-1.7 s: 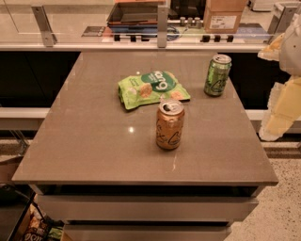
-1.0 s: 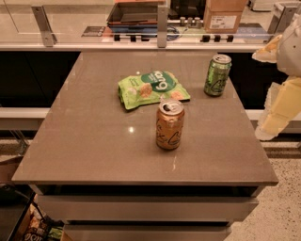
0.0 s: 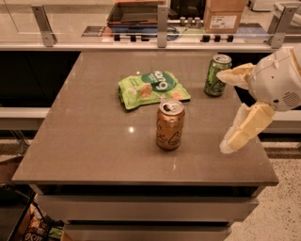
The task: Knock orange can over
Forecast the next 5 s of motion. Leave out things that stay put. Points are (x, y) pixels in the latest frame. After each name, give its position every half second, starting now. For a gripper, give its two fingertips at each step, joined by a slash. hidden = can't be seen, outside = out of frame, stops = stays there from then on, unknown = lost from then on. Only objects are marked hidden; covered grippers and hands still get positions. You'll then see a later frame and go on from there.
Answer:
robot gripper: (217, 75)/(223, 150) (208, 78)/(212, 149) (199, 81)/(201, 149) (192, 86)/(191, 150) (187, 94)/(183, 154) (184, 99)/(179, 157) (186, 100)/(180, 158) (187, 98)/(181, 157) (186, 88)/(179, 149) (183, 88)/(176, 150) (179, 92)/(171, 143)

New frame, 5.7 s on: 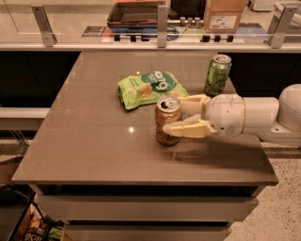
orange can: (168, 120) (168, 121) (166, 121) (169, 115) (172, 112) (178, 110) (185, 109) (191, 108) (195, 108) (197, 115) (200, 122)
robot gripper: (174, 100)/(164, 129) (172, 100)/(163, 129) (171, 101)/(162, 129) (173, 96)/(164, 124) (174, 93)/(167, 121) (178, 91)/(170, 118) (182, 90)/(176, 116) (186, 90)/(181, 115) (188, 91)/(185, 116) (189, 100)/(186, 124) (190, 108)/(187, 132)

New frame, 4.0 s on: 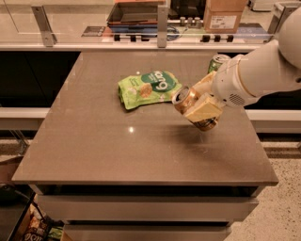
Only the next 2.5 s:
orange can: (195, 108) (197, 115) (200, 122) (201, 128) (199, 129) (198, 129)
robot gripper: (188, 91)/(185, 116) (189, 100)/(186, 124) (190, 108)/(187, 132) (190, 115)/(188, 139) (189, 116)/(186, 141) (187, 115)/(185, 140)

